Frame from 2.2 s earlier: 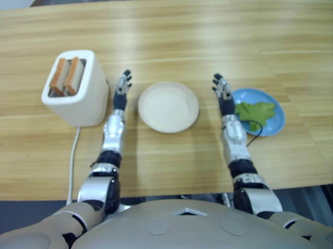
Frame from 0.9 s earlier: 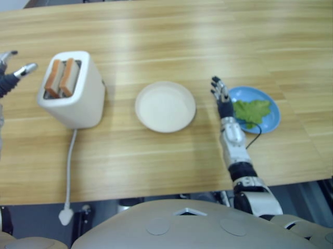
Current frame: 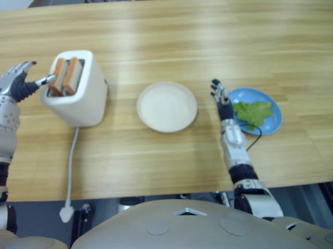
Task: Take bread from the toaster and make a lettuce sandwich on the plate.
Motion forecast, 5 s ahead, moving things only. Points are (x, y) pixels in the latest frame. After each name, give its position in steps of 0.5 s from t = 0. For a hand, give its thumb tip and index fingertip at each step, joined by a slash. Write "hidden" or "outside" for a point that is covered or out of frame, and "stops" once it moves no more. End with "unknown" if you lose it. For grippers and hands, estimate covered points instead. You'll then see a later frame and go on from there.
slice of white bread: (61, 80) (61, 80) (62, 80) (62, 79) (53, 65) (38, 42) (89, 39) (155, 79) (173, 101) (173, 106) (173, 110)
slice of white bread: (74, 79) (75, 79) (76, 78) (76, 78) (75, 78) (75, 77) (76, 76) (77, 76) (80, 74) stops
left robot hand: (55, 77)/(36, 63) (62, 85)/(43, 68) (66, 85)/(47, 67) (67, 85)/(50, 64) (52, 68)/(38, 50) (28, 39)/(14, 27) (70, 30)/(59, 20) (144, 67)/(139, 58) (169, 88)/(167, 81) (168, 95)/(164, 83) (163, 95)/(162, 78)
right robot hand: (225, 99)/(214, 81) (225, 99)/(214, 82) (224, 100)/(214, 82) (224, 100)/(214, 83) (224, 101)/(214, 83) (224, 101)/(214, 83) (223, 101)/(214, 83) (234, 98)/(224, 80) (240, 97)/(230, 79) (239, 98)/(229, 79) (241, 89)/(233, 62)

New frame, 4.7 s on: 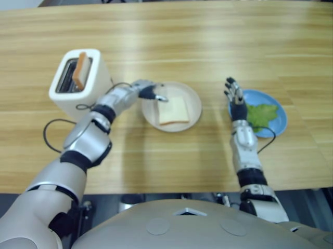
slice of white bread: (173, 110) (172, 109) (169, 109) (166, 108) stops
slice of white bread: (81, 74) (81, 74) (77, 76) (74, 78) stops
green lettuce leaf: (258, 115) (257, 116) (255, 114) (251, 112) (250, 110) (255, 109) (253, 104) (230, 74) (170, 101) (168, 107) (170, 102)
beige plate: (172, 106) (171, 106) (168, 105) (165, 104) stops
blue plate: (258, 114) (259, 114) (256, 112) (252, 110) (251, 107) (259, 105) (262, 108) stops
left robot hand: (168, 100)/(163, 85) (160, 91)/(161, 73) (146, 89)/(151, 73) (141, 92)/(148, 79) (143, 96)/(150, 83) stops
right robot hand: (239, 98)/(229, 79) (242, 84)/(236, 50) (253, 87)/(259, 56) (252, 104)/(263, 82) (244, 118)/(251, 100) (255, 113)/(258, 102) (253, 107)/(254, 96) (232, 79)/(231, 64) (172, 104)/(171, 91) (164, 112)/(166, 98) (160, 112)/(160, 90)

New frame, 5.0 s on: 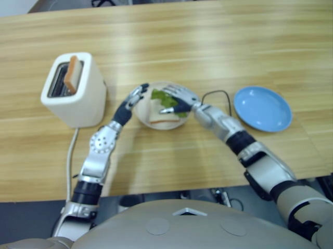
slice of white bread: (164, 109) (164, 109) (164, 109) (164, 109) (165, 109) (165, 109) (164, 109) (167, 107) (168, 108) (174, 107) (176, 106)
green lettuce leaf: (170, 102) (167, 102) (161, 107) (153, 113) (154, 114) (154, 114) (154, 115) (159, 110) (161, 110) (168, 107) (173, 104)
beige plate: (163, 105) (163, 105) (163, 105) (164, 105) (165, 105) (165, 105) (164, 105) (167, 102) (169, 103) (173, 102) (174, 102)
left robot hand: (142, 97)/(148, 85) (142, 98)/(148, 85) (142, 98)/(148, 86) (142, 98)/(148, 86) (146, 97)/(152, 85) (145, 91)/(151, 79) (128, 80)/(133, 65) (125, 78)/(130, 62) (125, 78)/(130, 63) stops
right robot hand: (160, 112)/(160, 90) (158, 113)/(159, 90) (155, 118)/(152, 94) (159, 112)/(155, 88) (175, 94)/(176, 68) (176, 97)/(177, 73) (163, 113)/(163, 92) (167, 108)/(163, 96) (169, 106)/(164, 96) (176, 104)/(171, 94) (181, 101)/(177, 91)

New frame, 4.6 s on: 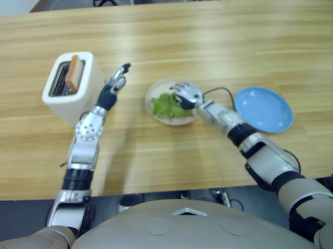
slice of white bread: (75, 77) (74, 77) (74, 78) (74, 78) (74, 77) (74, 77) (77, 76) (78, 74) (81, 63) (115, 42) (171, 83)
green lettuce leaf: (170, 107) (174, 104) (178, 100) (177, 102) (174, 108) (173, 109) (175, 109) stops
left robot hand: (124, 79)/(130, 64) (124, 80)/(130, 65) (124, 81)/(130, 67) (124, 81)/(130, 67) (125, 81)/(130, 66) (97, 65)/(84, 31) (80, 80)/(59, 65) (88, 80)/(70, 66) (81, 66)/(69, 53) (106, 37)/(96, 19) (163, 72)/(160, 62)
right robot hand: (177, 103)/(173, 93) (182, 100)/(178, 91) (186, 98)/(182, 88) (187, 97)/(182, 83) (186, 97)/(189, 73) (189, 88)/(198, 58) (188, 92)/(196, 62) (189, 91)/(198, 62) (190, 91)/(199, 63) (204, 80)/(217, 52) (238, 54)/(260, 26)

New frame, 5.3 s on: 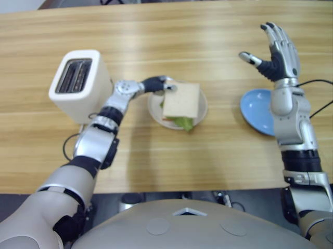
slice of white bread: (177, 108) (178, 108) (180, 108) (178, 108) (177, 109) (176, 110) (176, 110) (176, 110) (175, 110) (170, 98) (167, 90)
slice of white bread: (182, 100) (178, 102) (181, 104) (178, 104) (175, 106) (175, 106) (176, 105) (175, 105) (174, 104) (168, 92) (166, 84)
green lettuce leaf: (177, 110) (178, 111) (180, 111) (179, 111) (178, 112) (178, 112) (178, 113) (177, 112) (176, 112) (171, 100) (169, 92)
beige plate: (178, 105) (178, 105) (181, 105) (179, 105) (177, 106) (177, 106) (177, 106) (176, 106) (175, 106) (169, 95) (167, 87)
left robot hand: (175, 88)/(172, 79) (173, 92)/(169, 83) (175, 94)/(171, 85) (172, 96)/(166, 86) (177, 83)/(171, 70) (168, 70)/(170, 53) (153, 88)/(164, 71) (149, 121)/(161, 110) (148, 158)/(155, 157) (149, 132)/(153, 128) (152, 112)/(153, 103)
right robot hand: (240, 54)/(261, 26) (202, 76)/(214, 46) (176, 119)/(177, 92) (174, 122)/(173, 98) (171, 125)/(170, 103) (170, 118)/(170, 94) (191, 98)/(193, 71) (205, 113)/(204, 95) (204, 155)/(200, 151) (193, 129)/(189, 124) (187, 114)/(184, 107)

